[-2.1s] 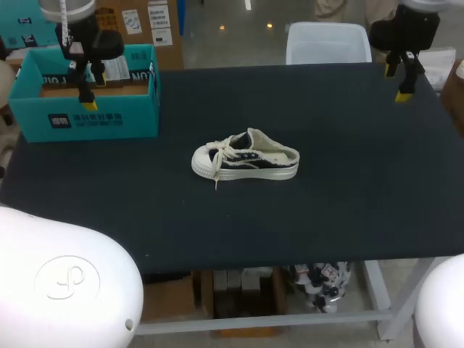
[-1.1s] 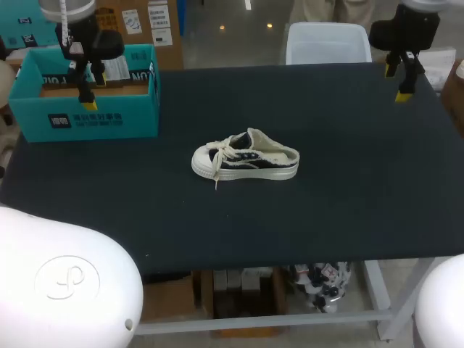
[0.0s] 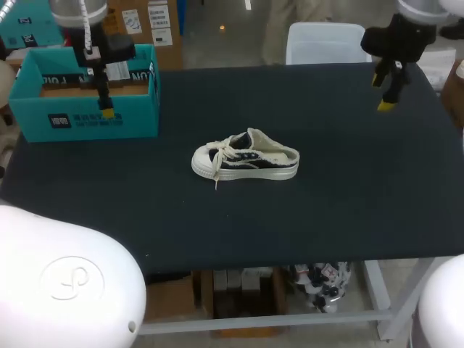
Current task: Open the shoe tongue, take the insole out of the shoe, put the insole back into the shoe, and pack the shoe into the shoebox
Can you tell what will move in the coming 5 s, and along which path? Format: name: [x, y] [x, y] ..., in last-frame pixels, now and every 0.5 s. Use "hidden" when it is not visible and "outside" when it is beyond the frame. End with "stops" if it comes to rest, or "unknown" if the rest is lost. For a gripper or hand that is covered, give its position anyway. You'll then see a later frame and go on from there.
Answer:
robot's left gripper: [107, 100] [122, 102] [138, 102] [148, 109] [169, 116] [175, 119] [180, 121] [179, 122] [191, 122] [222, 124] [236, 121]
robot's right gripper: [381, 93] [353, 114] [327, 132] [323, 133] [300, 152] [299, 155] [293, 161] [288, 163] stops

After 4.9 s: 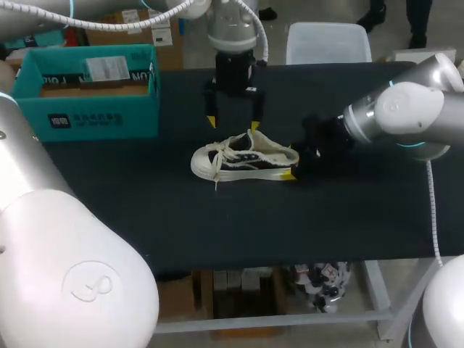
robot's left gripper: [234, 122] [243, 125] [243, 129] [239, 125] [213, 135] [204, 139] [214, 126] [226, 105] [251, 107] [250, 120] [251, 136]

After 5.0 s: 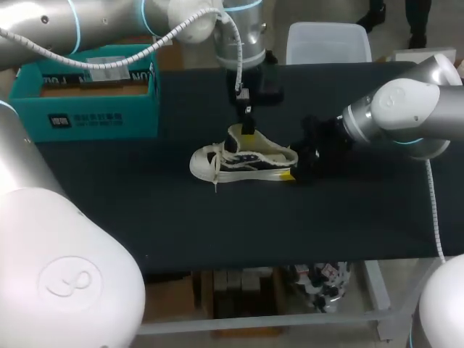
blue and white insole: [246, 162] [246, 162] [246, 162] [246, 162] [246, 162] [246, 162] [246, 161] [247, 158] [248, 155] [250, 151] [255, 145]
robot's left gripper: [251, 136] [251, 152] [250, 160] [250, 167] [248, 168] [247, 167] [248, 163] [251, 157] [252, 155] [257, 142] [262, 131]

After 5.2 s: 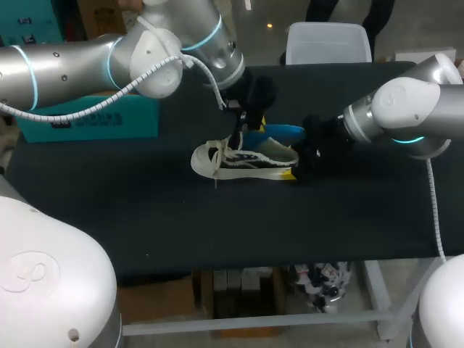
black and white canvas shoe: [244, 157] [244, 157] [244, 157] [244, 157] [244, 157] [244, 157] [245, 157] [246, 156] [248, 155] [251, 149] [253, 151]
blue and white insole: [257, 142] [257, 127] [257, 112] [236, 109] [206, 112] [169, 130] [152, 143] [152, 146] [152, 148] [159, 139] [170, 128]
robot's left gripper: [262, 126] [261, 112] [257, 102] [236, 94] [201, 105] [162, 125] [145, 140] [140, 145] [145, 144] [153, 135] [161, 124]
robot's right gripper: [287, 164] [287, 164] [301, 157] [307, 131] [285, 122] [262, 126] [254, 133] [251, 135] [254, 133] [262, 126] [267, 130]

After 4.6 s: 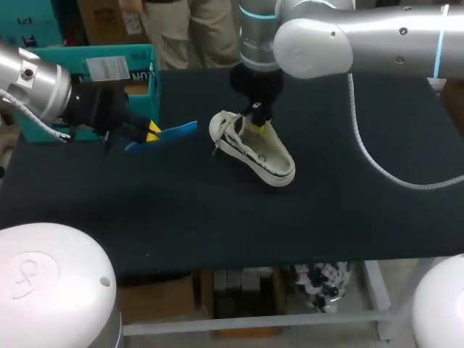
black and white canvas shoe: [252, 148] [253, 152] [253, 158] [254, 162] stops
blue and white insole: [162, 136] [173, 126] [177, 123] [186, 126] [202, 137] [218, 147] [236, 149] [246, 153] [252, 159] [256, 163] [257, 165]
robot's left gripper: [155, 133] [162, 122] [165, 117] [168, 119] [181, 130] [209, 140] [229, 144] [232, 145] [238, 148] [244, 160] [244, 162]
robot's right gripper: [264, 126] [266, 132] [267, 140] [271, 141] [291, 137] [295, 140] [310, 137] [313, 136] [311, 139] [306, 138] [295, 148]

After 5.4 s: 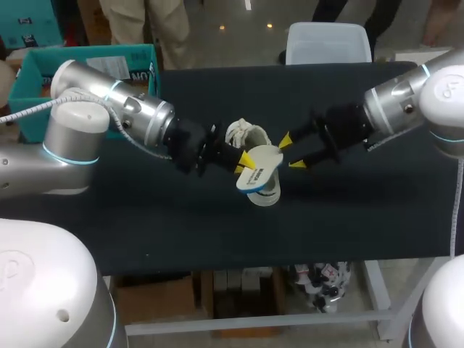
blue and white insole: [260, 168] [257, 171] [257, 174] [256, 178] [256, 181] [256, 179] [259, 178] [259, 178] [258, 174] [258, 171] [257, 168]
robot's left gripper: [249, 165] [246, 168] [243, 172] [239, 169] [242, 165] [247, 163] [245, 165] [245, 164] [245, 162] [252, 160] [248, 161]
robot's right gripper: [290, 155] [279, 162] [276, 162] [274, 162] [274, 163] [275, 166] [273, 167] [273, 168] [270, 164] [273, 163] [266, 162]

